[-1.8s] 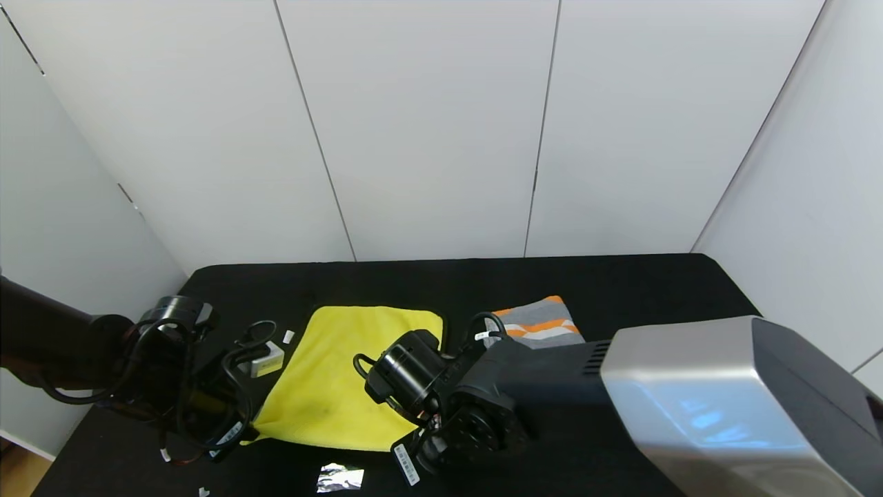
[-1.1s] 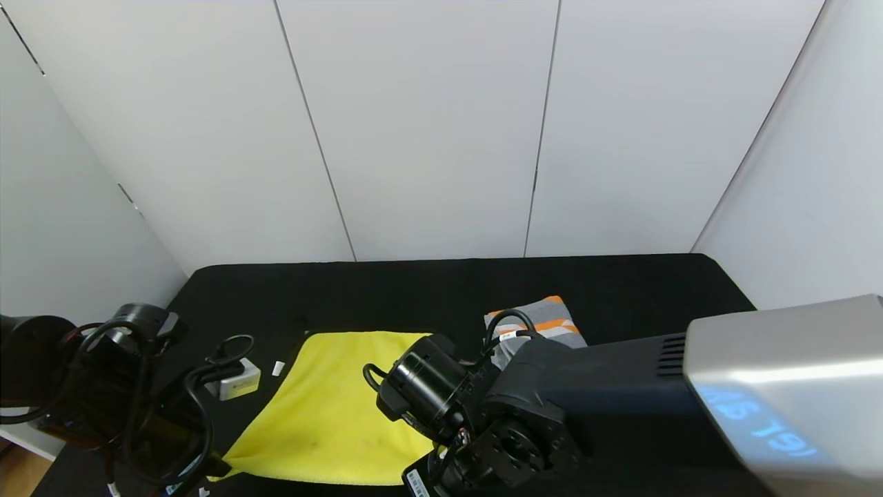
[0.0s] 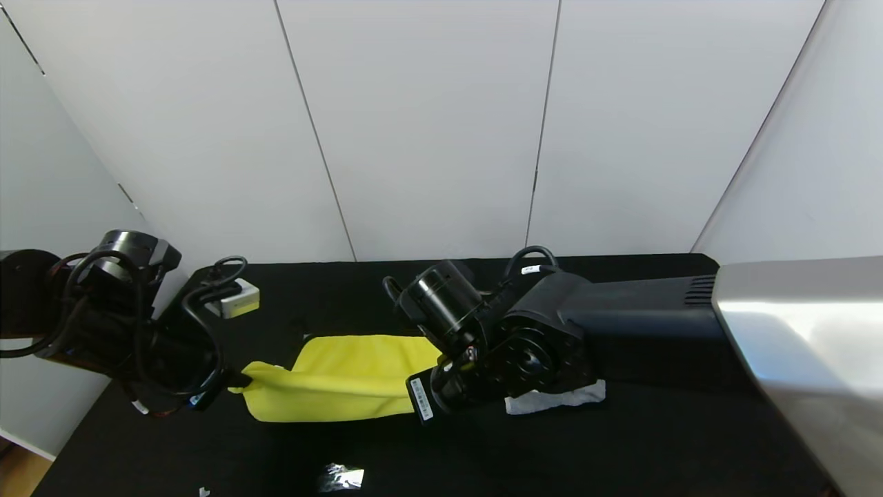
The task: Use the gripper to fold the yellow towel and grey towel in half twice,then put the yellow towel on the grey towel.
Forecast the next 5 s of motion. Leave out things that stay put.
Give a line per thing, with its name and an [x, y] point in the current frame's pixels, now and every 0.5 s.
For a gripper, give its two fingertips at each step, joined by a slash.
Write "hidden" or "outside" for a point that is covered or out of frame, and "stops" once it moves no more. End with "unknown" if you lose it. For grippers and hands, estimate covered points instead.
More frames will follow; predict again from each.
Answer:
robot's left gripper: [242, 383]/[244, 385] [268, 355]/[270, 357] [280, 353]/[282, 354] [275, 354]/[286, 361] [268, 344]/[295, 362] [251, 356]/[286, 377] [236, 375]/[280, 391] [246, 374]/[294, 379] [256, 377]/[305, 374] [263, 382]/[312, 377] [277, 380]/[302, 377]
robot's right gripper: [439, 396]/[443, 394] [439, 371]/[443, 370] [441, 357]/[445, 356] [433, 360]/[452, 355] [420, 361]/[461, 349] [412, 366]/[463, 351] [407, 376]/[464, 356] [415, 377]/[475, 355] [423, 376]/[484, 355] stops

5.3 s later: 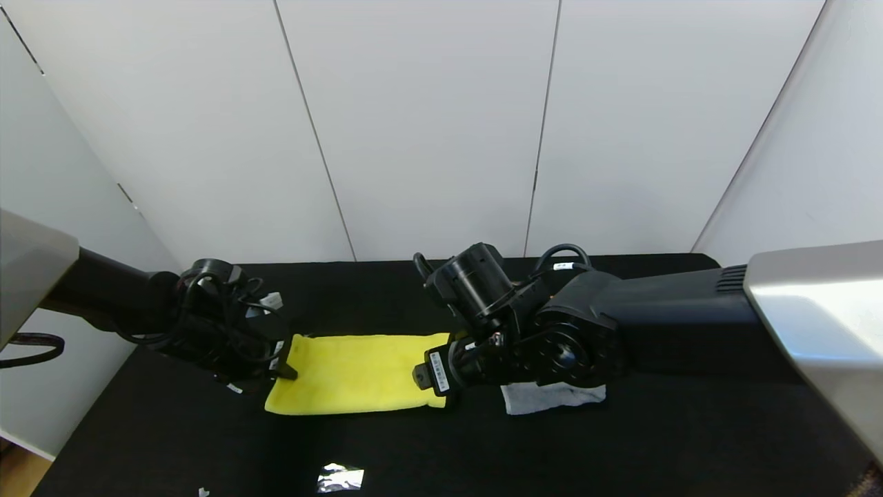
yellow towel: [362, 374] [362, 372] [363, 368] [366, 364] [372, 363] [374, 363] [377, 362] [386, 360] [395, 359] [398, 362] [399, 366]
robot's left gripper: [289, 378]/[292, 378] [288, 374]/[290, 374] [292, 360]/[295, 361] [301, 346]/[304, 346] [319, 341]/[322, 342] [323, 341]/[326, 342] [332, 341]/[335, 342] [360, 334]/[364, 335] [388, 347]/[392, 348] [408, 359]/[411, 360] [423, 357]/[427, 357]
robot's right gripper: [421, 376]/[482, 355] [421, 376]/[482, 355] [437, 379]/[499, 358] [475, 384]/[538, 363] [501, 382]/[564, 364] [504, 383]/[567, 365] [503, 387]/[566, 368] [505, 386]/[568, 368] [510, 385]/[572, 368] stops

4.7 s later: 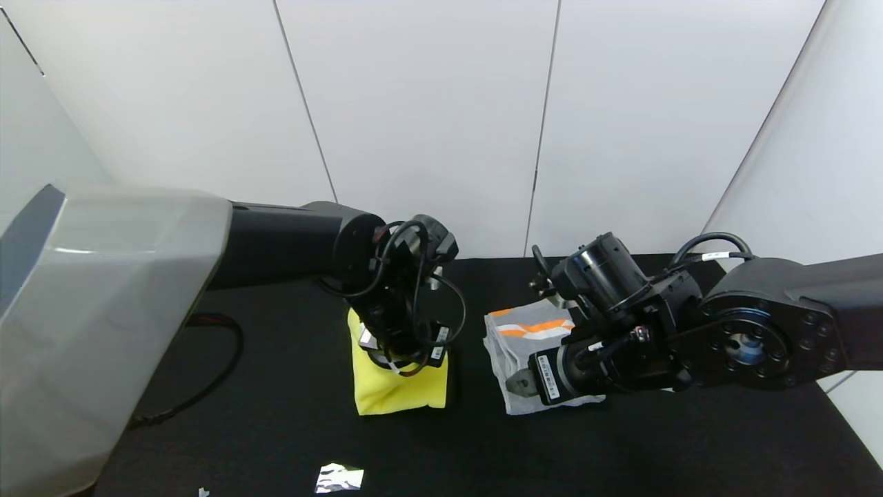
robot's left gripper: [414, 360]/[418, 361] [424, 359]/[427, 360] [415, 366]/[439, 369] [406, 349]/[452, 356] [394, 336]/[452, 343] [365, 325]/[426, 329] [337, 331]/[396, 329] [350, 337]/[393, 332] [372, 337]/[375, 337] [379, 340]/[383, 340] [401, 351]/[405, 351]

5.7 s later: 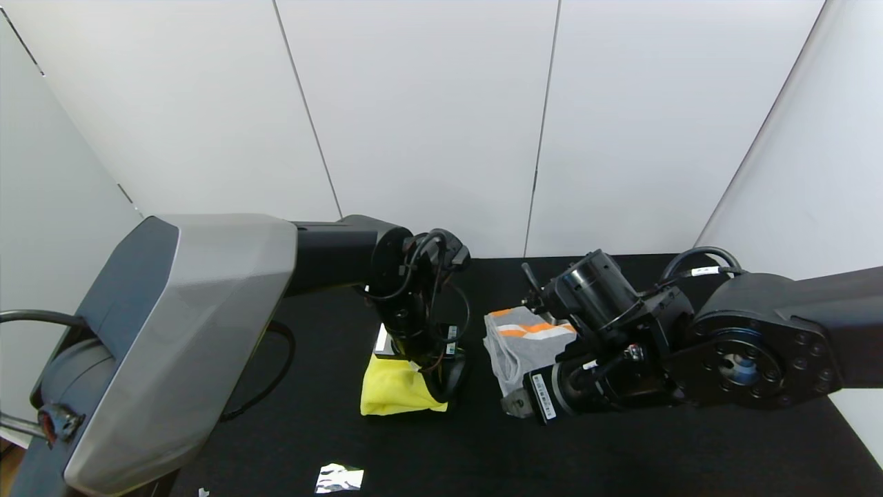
robot's left gripper: [423, 363]/[426, 364] [415, 355]/[449, 356] [399, 337]/[452, 336] [351, 320]/[410, 317] [312, 313]/[374, 308] [298, 306]/[361, 301] [294, 311]/[358, 305] [290, 315]/[354, 308] stops
robot's right gripper: [509, 405]/[572, 384] [509, 405]/[572, 385] [493, 396]/[556, 379] [450, 374]/[512, 365] [418, 375]/[480, 374] [418, 372]/[478, 382] [413, 373]/[471, 384] [407, 376]/[464, 386] [405, 378]/[462, 387] [412, 385]/[447, 390] [429, 386]/[434, 387]

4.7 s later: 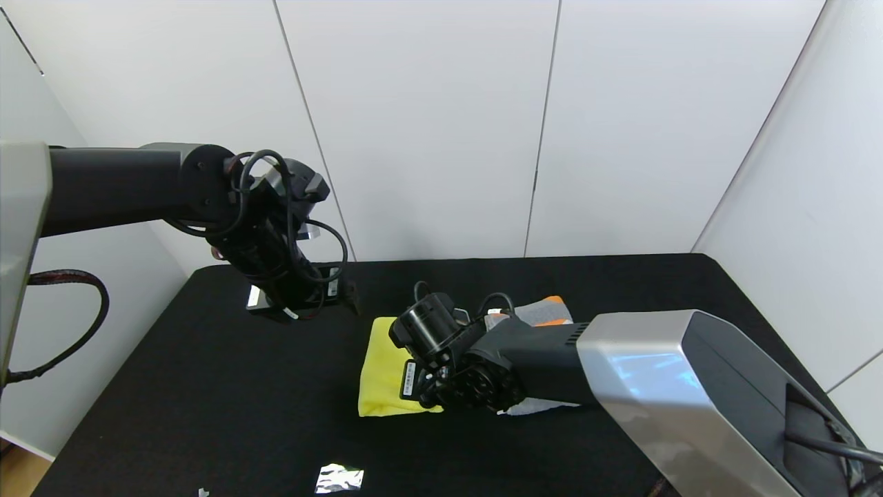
yellow towel: [408, 367] [410, 366] [419, 357] [436, 331] [454, 302] [477, 284] [509, 286] [531, 302] [535, 325] [538, 338] [539, 340]
robot's left gripper: [286, 319]/[352, 312] [286, 321]/[352, 314] [286, 321]/[351, 314] [286, 322]/[352, 316] [290, 325]/[356, 320] [292, 327]/[359, 322] [297, 332]/[364, 328] [304, 338]/[371, 337] [308, 344]/[374, 344] stops
robot's right gripper: [417, 386]/[443, 390] [429, 384]/[434, 385] [429, 363]/[434, 363] [442, 323]/[447, 323] [458, 286]/[464, 286] [473, 272]/[477, 271] [507, 275]/[512, 274] [540, 286]/[544, 285] [545, 323]/[548, 321] [547, 360]/[550, 358] [539, 366]/[564, 355]

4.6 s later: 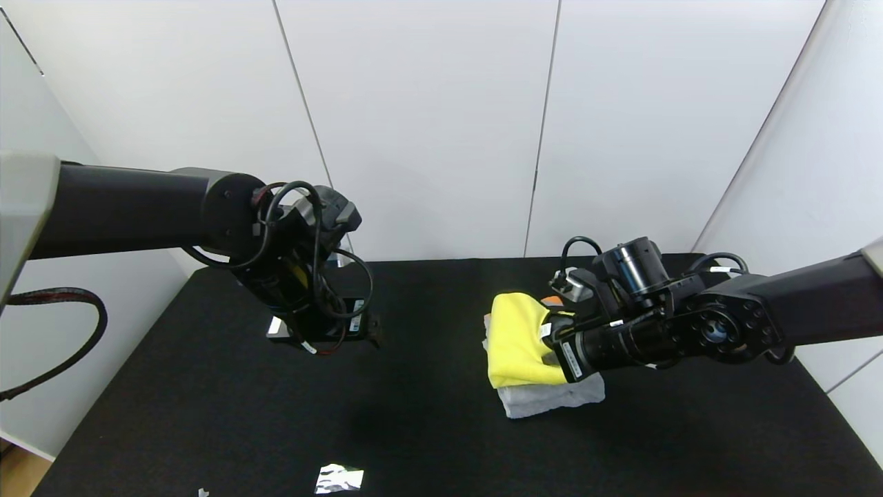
robot's left gripper: [307, 346]/[374, 346] [308, 348]/[375, 348] [309, 349]/[377, 350] [312, 345]/[380, 347] [306, 346]/[380, 351] [284, 358]/[363, 372] [194, 393]/[278, 426] [73, 441]/[160, 487] outside outside outside
robot's right gripper: [546, 362]/[552, 359] [539, 366]/[568, 354] [552, 368]/[592, 351] [570, 358]/[617, 338] [608, 346]/[664, 325] [658, 361]/[724, 341] [729, 400]/[800, 373] [825, 446]/outside outside outside outside

